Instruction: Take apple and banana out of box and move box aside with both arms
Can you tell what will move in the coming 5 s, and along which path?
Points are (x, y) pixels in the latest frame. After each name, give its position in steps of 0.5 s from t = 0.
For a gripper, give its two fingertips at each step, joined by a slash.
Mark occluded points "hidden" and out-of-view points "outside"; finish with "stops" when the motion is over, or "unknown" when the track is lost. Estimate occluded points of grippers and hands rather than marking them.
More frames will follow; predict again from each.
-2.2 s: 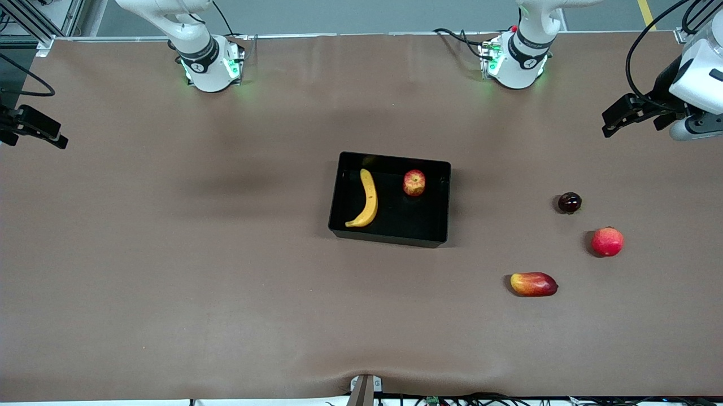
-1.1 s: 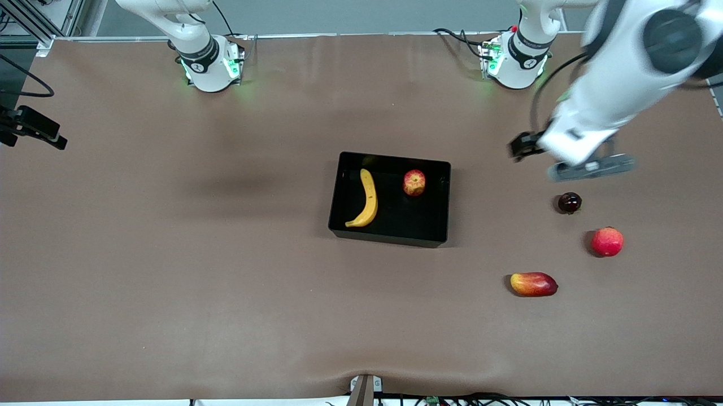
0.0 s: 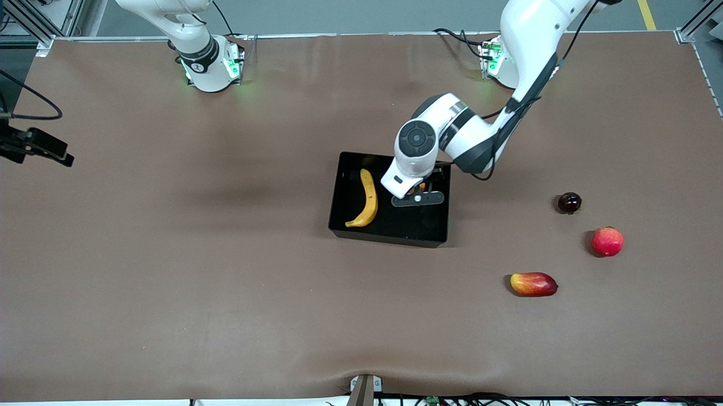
red-yellow apple: (415, 183) (415, 183) hidden (530, 221) (542, 229) (558, 241) stops
robot's left gripper: (398, 182)/(428, 179) (401, 183)/(424, 183) (411, 193)/(432, 192) (487, 212)/(513, 209) (554, 230)/(578, 229) (550, 242)/(571, 242) (547, 248)/(579, 248) (514, 236)/(550, 238) (412, 205)/(446, 209) (365, 202)/(396, 206) (351, 202)/(378, 205)
robot's right gripper: (25, 159)/(70, 162) (35, 166)/(79, 169) (57, 179)/(98, 182) (68, 183)/(108, 185) (66, 190)/(106, 192) (77, 196)/(114, 197) (76, 194)/(112, 196) (79, 194)/(116, 196) (79, 195)/(115, 196) (80, 195)/(116, 197) (90, 194)/(125, 198)

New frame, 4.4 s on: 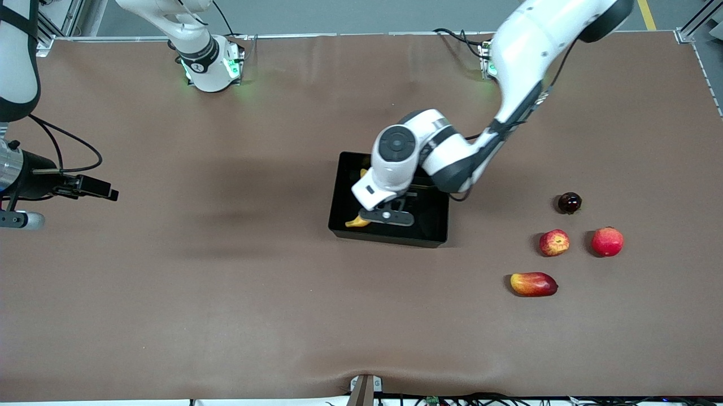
yellow banana: (367, 201) (367, 203) (366, 206) (399, 215) (446, 221) (479, 221) (512, 221) (519, 224) stops
black box: (391, 198) (391, 199) (391, 199) (390, 200) (390, 201) (389, 201) (389, 201) (386, 201) (384, 203) (348, 204) (276, 202)
robot's left gripper: (370, 202)/(401, 206) (351, 201)/(379, 204) (359, 208)/(369, 209) (389, 215)/(402, 215) (474, 229)/(487, 228) (508, 225)/(521, 226) (511, 227)/(523, 229) (516, 235)/(539, 239) (520, 243)/(559, 244) (575, 226)/(619, 219) (588, 179)/(638, 171)
robot's right gripper: (80, 195)/(115, 196) (88, 194)/(123, 197) (125, 190)/(160, 196) (172, 189)/(206, 194) (256, 190)/(288, 196) (308, 197)/(337, 202) (319, 204)/(333, 206) (327, 205)/(328, 205) (331, 205)/(333, 205) (302, 204)/(304, 204) (168, 199)/(171, 199)

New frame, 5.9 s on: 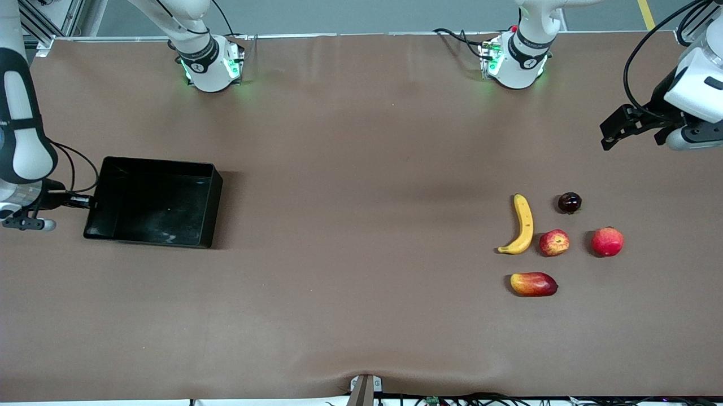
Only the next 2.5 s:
robot's right gripper: (98, 207)/(99, 207) (99, 206)/(111, 206) (21, 215)/(51, 211) outside/(33, 222) (35, 184)/(79, 176) (45, 151)/(89, 144)

